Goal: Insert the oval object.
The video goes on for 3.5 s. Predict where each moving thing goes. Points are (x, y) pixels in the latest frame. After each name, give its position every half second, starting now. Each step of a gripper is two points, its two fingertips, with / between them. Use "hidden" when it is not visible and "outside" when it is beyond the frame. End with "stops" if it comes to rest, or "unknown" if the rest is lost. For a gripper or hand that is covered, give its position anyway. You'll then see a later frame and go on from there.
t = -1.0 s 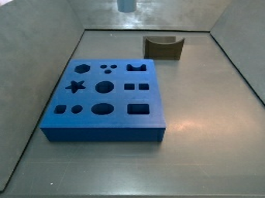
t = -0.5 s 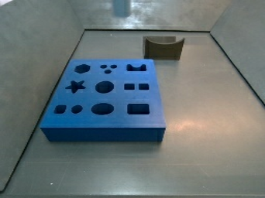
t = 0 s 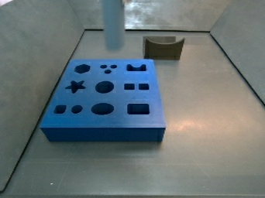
light blue oval peg: (113, 23) (104, 58) (104, 80) (104, 86) (102, 89) (101, 90) (94, 92) (94, 99)
blue board with shaped holes: (105, 100) (105, 100) (105, 100) (105, 100) (105, 100) (105, 100) (101, 101) (99, 101)
robot gripper: (124, 6)/(106, 0) (113, 56)/(97, 43) (111, 83)/(99, 69) (108, 90)/(102, 75) (102, 96)/(104, 79) (99, 98)/(106, 81) (92, 102)/(99, 86) (92, 109)/(99, 93)

